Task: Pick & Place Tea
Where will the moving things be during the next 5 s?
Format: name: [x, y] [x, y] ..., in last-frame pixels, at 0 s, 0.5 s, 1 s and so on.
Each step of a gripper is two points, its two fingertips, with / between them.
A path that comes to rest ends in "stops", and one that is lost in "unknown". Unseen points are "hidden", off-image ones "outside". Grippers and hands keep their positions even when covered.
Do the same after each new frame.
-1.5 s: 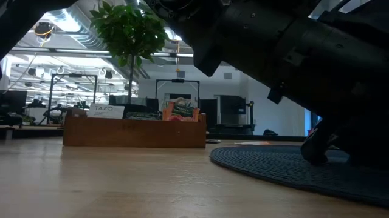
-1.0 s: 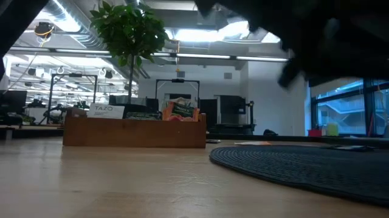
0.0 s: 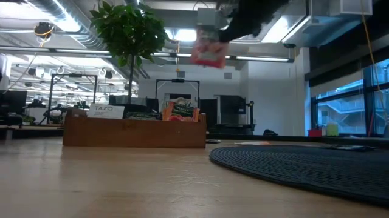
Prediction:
peach tea packet: [210, 48] [199, 72] [189, 96] [178, 119] stops
robot's left gripper: outside [137, 1]/outside [137, 2]/outside [137, 3]/outside [145, 1]/outside [187, 8]/[191, 0] [280, 8]/outside outside [356, 32]/[376, 11] outside outside
robot's right gripper: [223, 41]/[223, 41] [195, 86]/[195, 86] [192, 115]/[192, 115] [187, 114]/[187, 114] [201, 99]/[201, 97] [266, 66]/[267, 75] [299, 87]/[302, 99] [325, 86]/[329, 100] outside outside outside

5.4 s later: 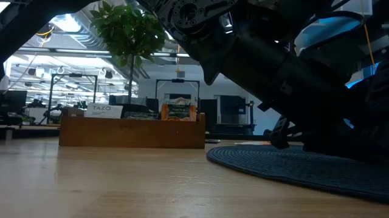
white and orange Tazo tea packet: hidden hidden hidden [383, 162] [382, 157] [381, 151] [339, 65] [253, 11] [225, 3] [215, 3] hidden
robot's left gripper: [388, 179]/outside [388, 186]/outside [388, 187]/outside outside outside [362, 151]/[384, 150] [252, 32]/[257, 26] outside outside outside outside

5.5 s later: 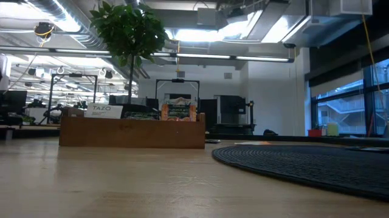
white and orange Tazo tea packet: hidden hidden [122, 35] [113, 82] [109, 96] [106, 110] [103, 119] stops
robot's left gripper: outside outside [124, 26]/[124, 26] [114, 78]/[114, 78] [111, 87]/[111, 86] [110, 91]/[110, 90] [115, 78]/[116, 74] [128, 72]/[128, 69] [127, 104]/[126, 102] [122, 108]/[121, 107] [120, 110]/[120, 110]
robot's right gripper: outside outside/[234, 1] [225, 10]/[226, 13] [229, 24]/[230, 27] [228, 26]/[228, 29] stops

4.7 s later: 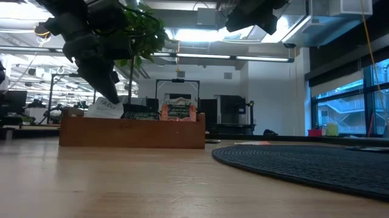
white and orange Tazo tea packet: [103, 119] [102, 122] [101, 125] stops
robot's left gripper: [118, 109]/[118, 109] [119, 110]/[119, 110] [148, 57]/[148, 57] [173, 23]/[173, 22] outside outside outside [193, 5]/[194, 4] [194, 6]/[194, 5] outside outside
robot's right gripper: [227, 29]/[228, 31] [227, 29]/[228, 31] [236, 14]/[237, 18] [332, 24]/[333, 27] outside outside outside outside outside outside [370, 18]/[368, 19]

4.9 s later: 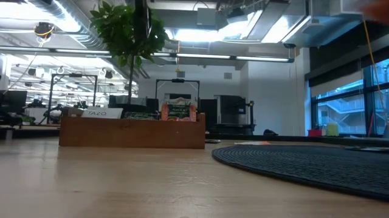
white and orange Tazo tea packet: [377, 8] [296, 24] [241, 29] [230, 24] [225, 21] [221, 20] [206, 17] [169, 45] [125, 81] [98, 108] [99, 115]
robot's left gripper: outside [207, 9]/outside [206, 29]/[212, 3] [206, 36]/[213, 9] [208, 39]/[212, 27] [211, 32]/[211, 32] [213, 17]/[213, 17] [159, 38]/[159, 37] [123, 81]/[123, 81] [120, 109]/[120, 108] [121, 109]/[121, 109]
robot's right gripper: outside [276, 54]/[275, 54] [233, 26]/[233, 26] [229, 28]/[229, 28] [223, 24]/[223, 24] [225, 22]/[224, 24] [223, 11]/[222, 17] outside [226, 23]/[229, 25] [227, 37]/[230, 39] [228, 38]/[230, 39]

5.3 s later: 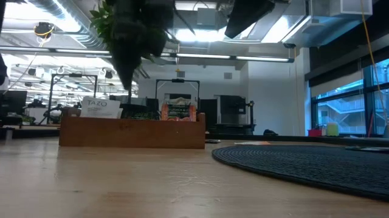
white and orange Tazo tea packet: [253, 144] [253, 144] [253, 144] [253, 144] [253, 143] [251, 141] [244, 130] [233, 89] [217, 51] [211, 50] [210, 50]
robot's left gripper: [126, 96]/[127, 94] [152, 43]/[153, 40] [154, 46]/[154, 42] [152, 56]/[153, 53] [152, 57]/[153, 54] [152, 57]/[153, 54] [152, 58]/[153, 56] [153, 58]/[154, 55] [178, 57]/[184, 42] [190, 62]/[197, 45] [192, 61]/[198, 46]
robot's right gripper: [227, 37]/[230, 39] [250, 60]/[256, 60] [249, 114]/[254, 114] [237, 115]/[239, 112] [235, 126]/[234, 126] [238, 146]/[237, 145] [235, 145]/[235, 145] [229, 94]/[229, 94] [202, 56]/[202, 56] [197, 56]/[197, 56] [196, 54]/[196, 54]

